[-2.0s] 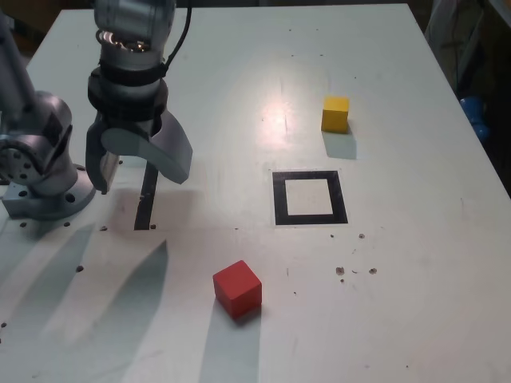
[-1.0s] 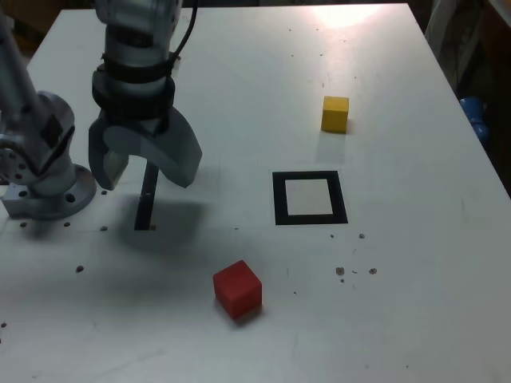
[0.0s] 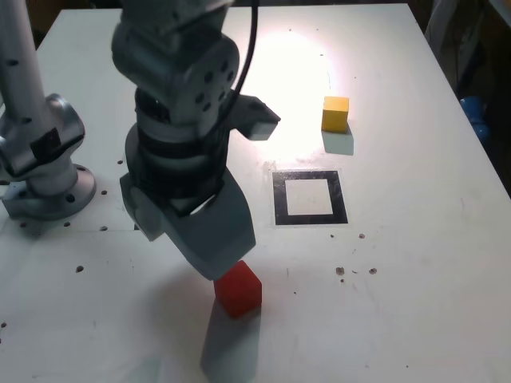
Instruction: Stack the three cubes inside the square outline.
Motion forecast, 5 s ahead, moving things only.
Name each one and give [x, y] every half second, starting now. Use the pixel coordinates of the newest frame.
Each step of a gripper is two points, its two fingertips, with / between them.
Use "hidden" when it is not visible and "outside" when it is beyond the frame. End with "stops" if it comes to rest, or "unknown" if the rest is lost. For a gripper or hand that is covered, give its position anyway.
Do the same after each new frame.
red cube: [237, 290] [237, 290] hidden hidden hidden [236, 236] [294, 178] [299, 184] [304, 191] stops
gripper: [230, 282]/[171, 227] [244, 310]/[191, 252] [246, 318]/[203, 270] [226, 297]/[206, 275] [224, 295]/[204, 273] [246, 259]/[222, 241] [308, 192]/[281, 185] [313, 194]/[288, 187] [353, 207]/[286, 187] [352, 184]/[287, 164] [351, 134]/[293, 111]

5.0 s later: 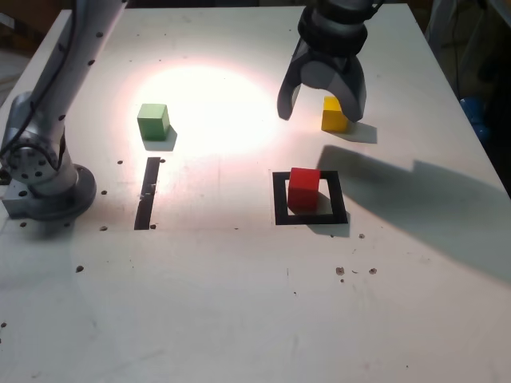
yellow cube: [335, 114] [334, 114] [332, 113] [323, 111] [312, 109] [305, 120] [301, 140] [297, 159] [300, 162] [304, 167] [304, 167]
gripper: [351, 134]/[293, 111] [354, 133]/[308, 112] [330, 120]/[314, 113] [329, 121]/[313, 114] [322, 116]/[305, 108] [300, 131]/[279, 123] [286, 154]/[263, 146] [303, 174]/[281, 166] [309, 170]/[288, 161] [351, 186]/[283, 159] [327, 157]/[259, 131]

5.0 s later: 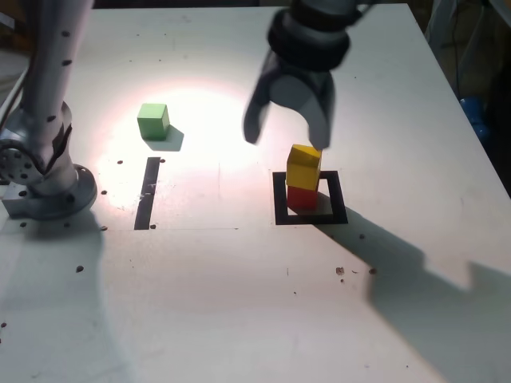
green cube: [153, 122] [153, 122] [153, 122] [153, 122] [155, 121] [156, 121] [173, 112] [220, 94] [263, 106] [291, 124] [301, 133]
gripper: [327, 157]/[259, 131] [248, 121]/[183, 96] [200, 118]/[140, 99] [186, 125]/[130, 109] [163, 129]/[141, 123] [159, 127]/[142, 123] [181, 118]/[163, 113] [231, 102]/[212, 95] [275, 115]/[255, 106] [302, 132]/[282, 123] [312, 142]/[292, 132]

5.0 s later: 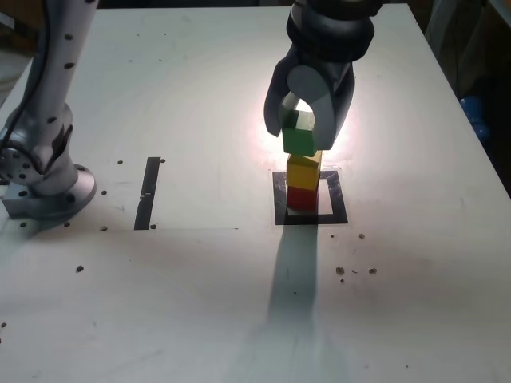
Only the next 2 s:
green cube: [301, 133] [307, 143] stops
gripper: [312, 142]/[292, 132] [357, 163]/[289, 129] [342, 144]/[273, 111] [244, 123]/[174, 94] [191, 168]/[124, 145]

